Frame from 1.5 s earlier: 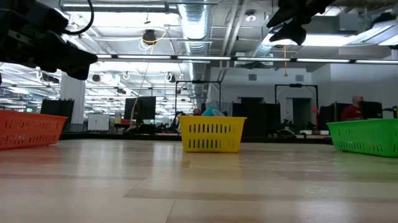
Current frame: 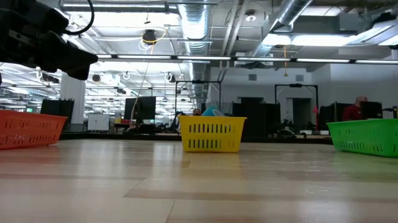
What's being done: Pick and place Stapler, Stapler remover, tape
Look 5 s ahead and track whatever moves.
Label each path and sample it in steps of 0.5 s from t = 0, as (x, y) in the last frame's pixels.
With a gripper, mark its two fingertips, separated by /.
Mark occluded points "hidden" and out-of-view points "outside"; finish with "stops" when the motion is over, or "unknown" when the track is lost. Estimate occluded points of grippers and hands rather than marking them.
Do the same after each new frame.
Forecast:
robot's left gripper: (96, 58)/(96, 58) (96, 56)/(96, 56) (97, 55)/(96, 55) (97, 55)/(97, 55) (97, 53)/(97, 53) (97, 52)/(97, 52) (97, 52)/(97, 52) (97, 51)/(97, 51) stops
robot's right gripper: outside outside outside outside outside (334, 20)/(315, 33) (324, 47)/(310, 58) (321, 49)/(308, 59) (321, 49)/(308, 59) (321, 50)/(309, 59) (316, 53)/(312, 56)

